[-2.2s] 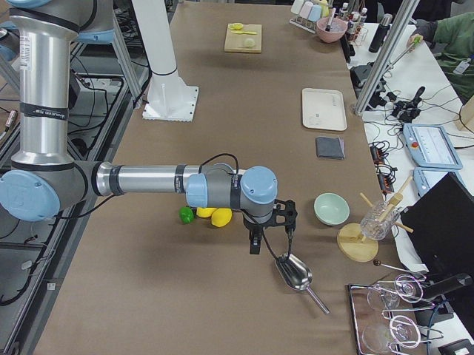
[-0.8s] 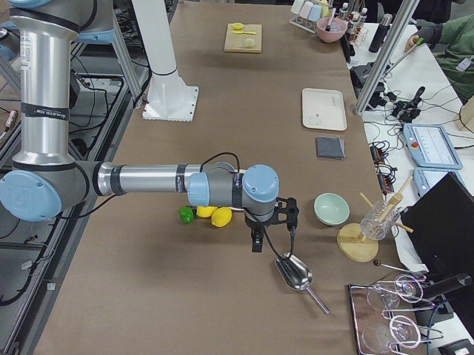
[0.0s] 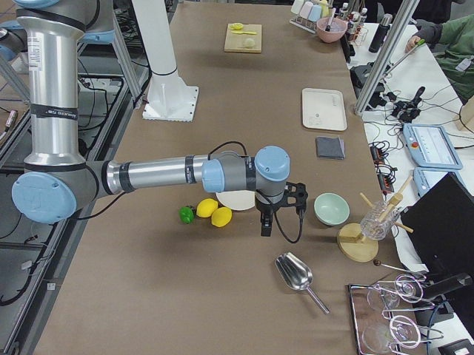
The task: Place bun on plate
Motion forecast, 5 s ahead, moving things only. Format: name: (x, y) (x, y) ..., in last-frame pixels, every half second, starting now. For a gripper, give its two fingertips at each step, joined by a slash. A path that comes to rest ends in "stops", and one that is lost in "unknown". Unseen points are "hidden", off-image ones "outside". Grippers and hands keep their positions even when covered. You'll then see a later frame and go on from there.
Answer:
round cream plate: (237, 190) (237, 190) (237, 190) (237, 190) (237, 190) (241, 184) (252, 166) (264, 149) (263, 127) (258, 108) (260, 104)
robot's left gripper: outside outside outside outside outside outside outside outside outside outside (263, 4)/(263, 9)
robot's right gripper: (266, 206)/(265, 232) (269, 194)/(272, 217) (267, 195)/(272, 216) (259, 190)/(264, 210) (251, 194)/(255, 213) (249, 200)/(251, 209) (254, 201)/(254, 202) (272, 176)/(272, 177) (271, 140)/(271, 140) (261, 117)/(261, 117) (256, 106)/(256, 106)

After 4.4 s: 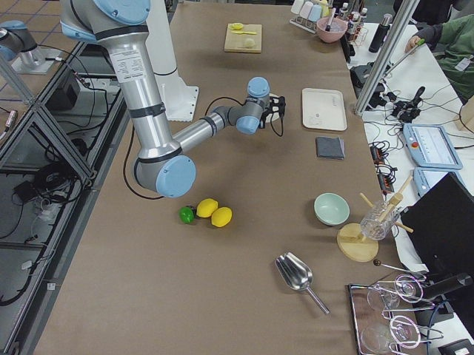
round cream plate: (257, 109) (259, 105) (262, 101) stops
robot's left gripper: outside (263, 2)/(263, 7) (262, 8)/(262, 12) (263, 10)/(263, 15) (259, 17)/(260, 22) (252, 27)/(251, 33) (249, 34)/(248, 41) (249, 38)/(247, 46) (249, 39)/(247, 46) stops
robot's right gripper: (263, 122)/(263, 123) (256, 105)/(256, 106) (259, 109)/(259, 110) (261, 109)/(261, 112) (269, 100)/(267, 114) (272, 110)/(271, 125) (273, 118)/(273, 134) (275, 126)/(275, 142) (276, 128)/(276, 144) (277, 132)/(277, 149) (281, 137)/(280, 153)

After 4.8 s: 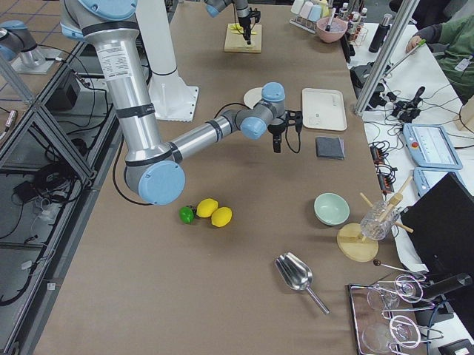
pale round bun: (250, 42) (257, 41) (264, 40) (269, 45) (265, 65) (265, 77) (266, 90) (267, 100) stops
robot's left gripper: (249, 42)/(248, 44) (251, 38)/(251, 39) (261, 36)/(261, 37) (270, 43)/(270, 44) (265, 64)/(265, 64) (264, 87)/(264, 88) (264, 94)/(264, 96) (259, 95)/(259, 100) (262, 86)/(262, 91) (278, 50)/(279, 59) (292, 18)/(293, 26)
robot's right gripper: (279, 135)/(278, 152) (283, 139)/(282, 155) (283, 151)/(283, 169) (282, 186)/(285, 206) (277, 217)/(280, 242) (276, 229)/(277, 256) (276, 230)/(278, 256) (276, 230)/(278, 256) (276, 231)/(277, 257) (274, 234)/(274, 260) (273, 235)/(273, 261)

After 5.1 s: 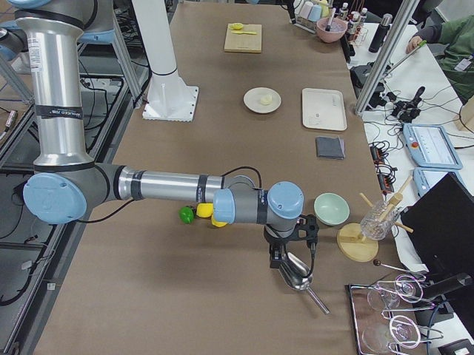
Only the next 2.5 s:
robot's left gripper: (292, 15)/(293, 22) outside/(288, 1) outside stops

